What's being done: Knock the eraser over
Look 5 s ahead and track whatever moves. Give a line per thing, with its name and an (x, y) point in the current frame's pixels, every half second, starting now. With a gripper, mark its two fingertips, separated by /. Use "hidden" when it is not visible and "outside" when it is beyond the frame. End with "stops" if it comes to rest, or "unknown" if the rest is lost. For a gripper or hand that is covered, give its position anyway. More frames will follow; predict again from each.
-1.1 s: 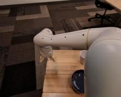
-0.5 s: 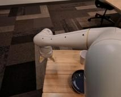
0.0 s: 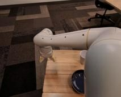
robot's right gripper: (42, 64)/(54, 62) (42, 64)/(54, 62) (42, 64)/(54, 62) (42, 64)/(54, 62) (42, 64)/(54, 62) (42, 64)/(54, 62) (53, 64)/(64, 63) (62, 65)/(74, 64) (67, 68)/(80, 68) (79, 66)/(92, 68) (86, 69)/(99, 72)

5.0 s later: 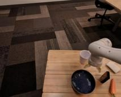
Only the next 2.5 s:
black whiteboard eraser: (105, 77) (105, 77) (105, 77) (105, 77) (104, 77) (98, 72)
robot's right gripper: (86, 69)/(99, 72) (89, 71)/(103, 76) (93, 71)/(107, 75) (98, 73)/(113, 79) (96, 72)/(110, 78) (84, 67)/(96, 69)

